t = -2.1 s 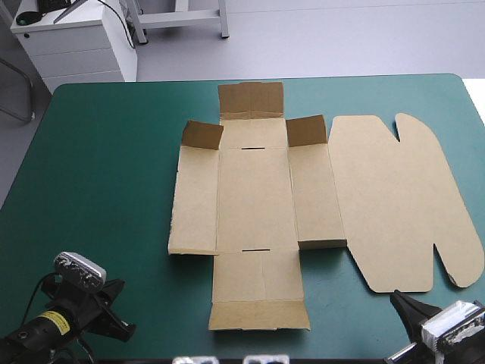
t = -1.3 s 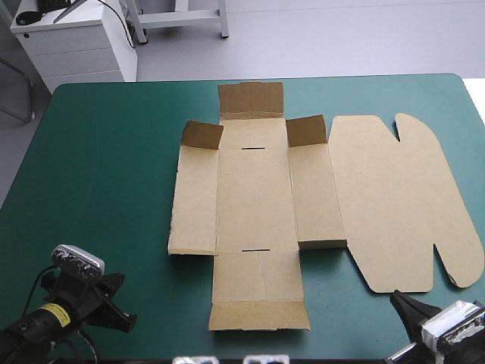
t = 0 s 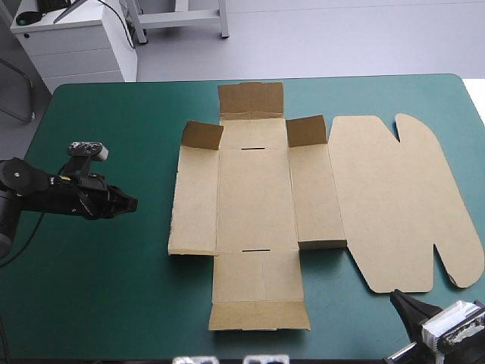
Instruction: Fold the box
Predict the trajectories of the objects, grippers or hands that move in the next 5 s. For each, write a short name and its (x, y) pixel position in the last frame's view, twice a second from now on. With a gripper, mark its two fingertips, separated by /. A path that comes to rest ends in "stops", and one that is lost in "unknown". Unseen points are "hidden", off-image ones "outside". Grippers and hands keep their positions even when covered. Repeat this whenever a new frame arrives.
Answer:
brown cardboard box: (320, 204) (320, 204) (320, 204) (320, 204) (320, 204) (322, 204) (323, 208) (308, 204) (293, 211) (280, 226) (278, 225)
left gripper: (137, 205)/(136, 199) (155, 203)/(150, 205) (165, 207)/(153, 208) (181, 205)/(169, 208) (201, 205)/(188, 208) (206, 205)/(201, 207) (209, 203)/(205, 204) (198, 169)/(194, 167) (210, 151)/(207, 147) (237, 148)/(234, 143) (239, 147)/(238, 142)

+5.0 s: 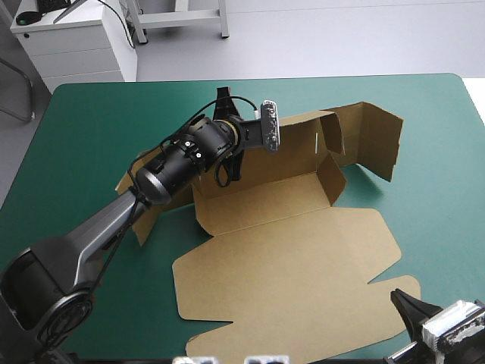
left gripper: (238, 148)/(236, 143) (248, 143)/(248, 137) (244, 151)/(243, 145) (239, 154)/(239, 149) (239, 152)/(239, 147) (235, 151)/(234, 146) stops
right gripper: (376, 351)/(394, 292) (376, 351)/(394, 292) (378, 348)/(396, 289) (385, 339)/(398, 277) (367, 183)/(389, 153) (363, 124)/(389, 114) (356, 106)/(382, 100) (352, 112)/(373, 107) (353, 124)/(368, 119) (355, 136)/(362, 132) (356, 145)/(359, 141)

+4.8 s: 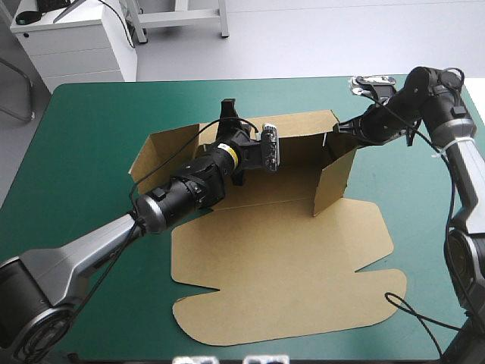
brown cardboard box: (272, 227) (273, 227) (272, 227) (272, 227) (272, 227) (271, 227) (268, 227) (272, 234) (278, 241) (281, 241) (283, 239)
left gripper: (234, 154)/(233, 149) (235, 154)/(234, 149) (235, 154)/(234, 149) (234, 155)/(234, 149) (235, 156)/(234, 151) (235, 156)/(234, 151) (233, 157)/(232, 152) (236, 170)/(236, 161) (243, 192)/(242, 171) (249, 217)/(246, 166) (226, 184)/(205, 136)
right gripper: (355, 143)/(359, 139) (357, 149)/(360, 143) (351, 152)/(353, 147) (337, 167)/(338, 163) (329, 170)/(328, 166) (321, 167)/(320, 162) (323, 162)/(331, 155) (324, 160)/(333, 153) (323, 160)/(331, 152) stops

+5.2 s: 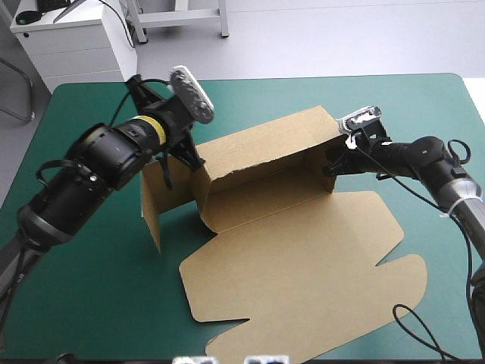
brown cardboard box: (286, 237) (294, 240) (300, 248) (304, 248) (306, 246) (296, 231) (295, 228) (295, 228) (293, 231) (303, 215) (320, 187)
left gripper: (197, 166)/(161, 123) (122, 153)/(95, 122) (101, 156)/(73, 130) (103, 157)/(74, 131) (105, 157)/(76, 132) (107, 156)/(78, 131) (108, 155)/(79, 130) (108, 157)/(79, 131) (109, 158)/(80, 133) (109, 160)/(82, 137) (110, 163)/(84, 143)
right gripper: (327, 155)/(332, 150) (333, 155)/(338, 150) (339, 161)/(344, 156) (347, 162)/(353, 158) (350, 162)/(359, 159) (333, 158)/(357, 155) (343, 144)/(370, 139) (335, 157)/(362, 151) (335, 163)/(348, 158) (359, 146)/(364, 144) (392, 122)/(398, 119)

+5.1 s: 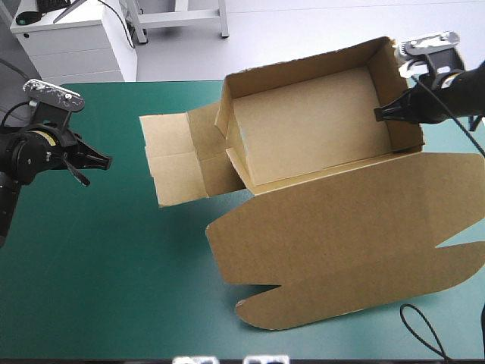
brown cardboard box: (323, 182) (321, 179) (318, 176) (318, 174) (325, 174) (331, 174) (332, 174) (330, 173) (308, 173) (283, 174) (264, 176)
left gripper: (110, 163)/(85, 144) (131, 159)/(114, 145) (152, 155)/(144, 146) (171, 150)/(170, 145) (183, 144)/(182, 139) (198, 140)/(196, 134) (217, 141)/(216, 135) (230, 134)/(225, 121) (218, 131)/(211, 116) (202, 128)/(193, 112) (189, 128)/(179, 113)
right gripper: (399, 118)/(405, 115) (403, 115)/(409, 112) (407, 113)/(414, 110) (411, 111)/(418, 108) (413, 111)/(420, 108) (414, 111)/(421, 108) (412, 111)/(419, 108) (410, 109)/(416, 106) (382, 110)/(388, 107) (350, 112)/(356, 110) (324, 114)/(330, 112)

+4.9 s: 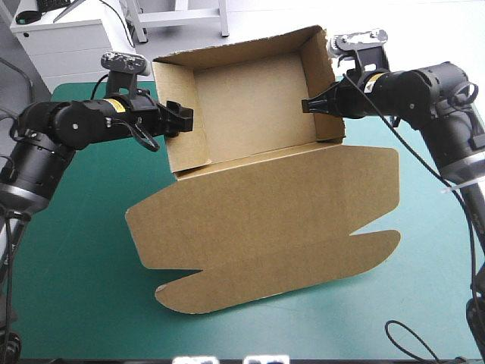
brown cardboard box: (264, 174) (265, 183) (269, 189) (263, 222) (263, 234) (263, 245) (267, 248) stops
left gripper: (190, 126)/(180, 108) (187, 134)/(177, 127) (185, 138)/(180, 135) (185, 153)/(180, 151) (190, 167)/(184, 165) (194, 181)/(188, 178) (201, 193)/(164, 179) (182, 166)/(148, 153) (147, 195)/(132, 163) (128, 268)/(114, 232) (128, 312)/(113, 277)
right gripper: (326, 114)/(332, 111) (318, 117)/(324, 114) (319, 121)/(325, 119) (316, 147)/(322, 145) (313, 161)/(319, 159) (309, 174)/(317, 171) (289, 174)/(331, 168) (301, 152)/(340, 144) (304, 152)/(342, 143) (302, 156)/(340, 147) (296, 168)/(333, 158)

